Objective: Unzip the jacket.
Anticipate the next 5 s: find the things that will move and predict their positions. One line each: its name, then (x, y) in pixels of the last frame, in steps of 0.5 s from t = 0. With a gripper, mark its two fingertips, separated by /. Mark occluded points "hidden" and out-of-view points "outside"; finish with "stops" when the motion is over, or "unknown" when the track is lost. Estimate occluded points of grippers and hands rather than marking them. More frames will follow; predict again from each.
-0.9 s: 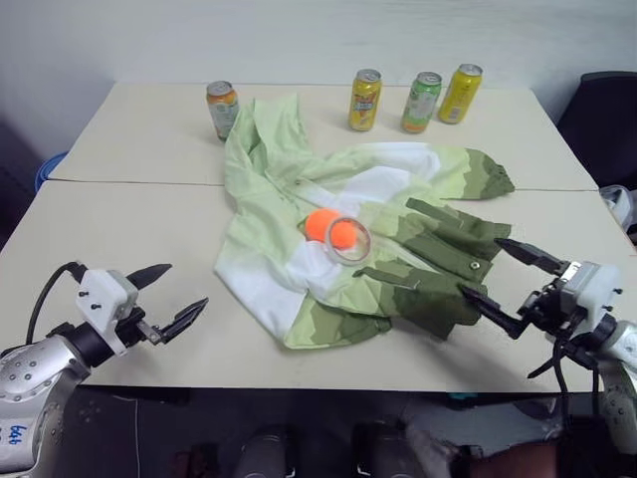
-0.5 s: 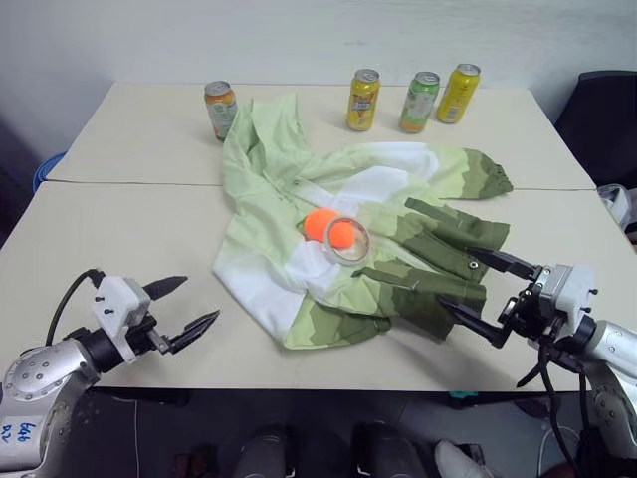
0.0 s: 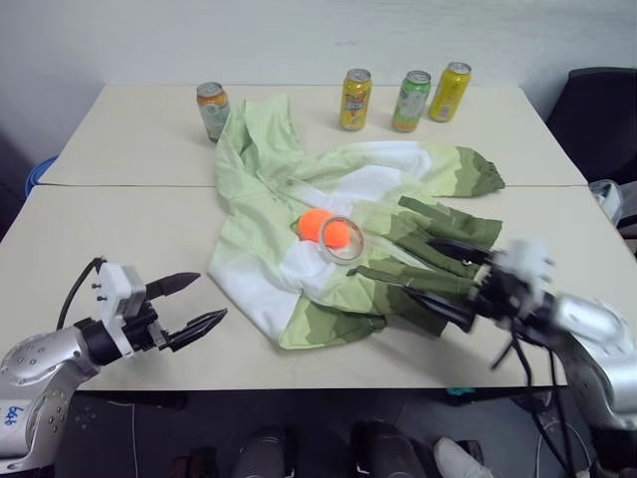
green and white jacket: (341, 228) (341, 228) (340, 228) (344, 229) (340, 227) (347, 228) (359, 229) (352, 256) (352, 279) (361, 281) (364, 282)
clear tape roll: (341, 240) (339, 240) (337, 239) (522, 208) (564, 239) (563, 254) (570, 265) (563, 263) stops
orange plush zipper pull: (323, 227) (322, 227) (321, 227) (322, 228) (319, 226) (326, 227) (336, 226) (343, 258) (364, 286) (374, 286) (401, 275)
left gripper: (201, 275)/(228, 310) (216, 272)/(243, 308) (231, 270)/(259, 306) (237, 264)/(264, 301) (221, 253)/(247, 288) (202, 243)/(217, 283) (237, 242)/(236, 269) (248, 318)/(247, 334) (253, 366)/(249, 382) (240, 292)/(246, 335) (267, 263)/(276, 308)
right gripper: (426, 242)/(401, 288) (375, 244)/(359, 271) (324, 246)/(317, 254) (505, 217)/(494, 224) (564, 214)/(534, 230) (435, 266)/(426, 310) (393, 295)/(390, 324) (427, 323)/(424, 335) (480, 318)/(478, 333) (486, 280)/(487, 314) (458, 252)/(452, 283)

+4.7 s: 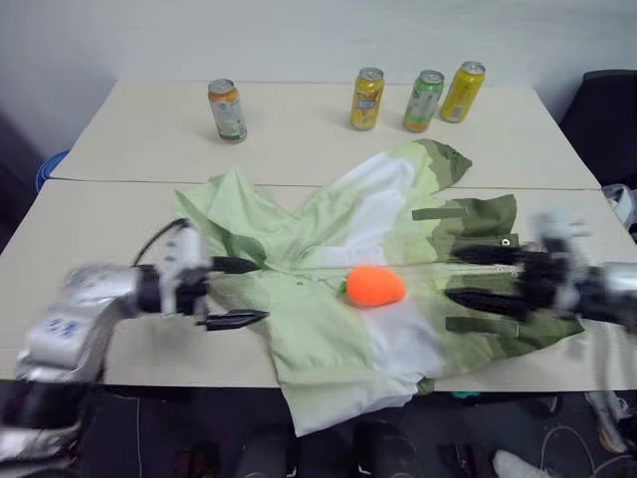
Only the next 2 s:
orange plush zipper pull: (374, 286) (419, 267) (464, 249) (559, 235) (605, 228)
left gripper: (262, 266)/(270, 314) (271, 261)/(281, 304) (280, 257)/(291, 295) (271, 267)/(286, 304) (261, 283)/(278, 319)
right gripper: (450, 253)/(444, 293) (463, 251)/(457, 276) (477, 249)/(470, 259) (564, 242)/(557, 249) (603, 237)/(595, 246)

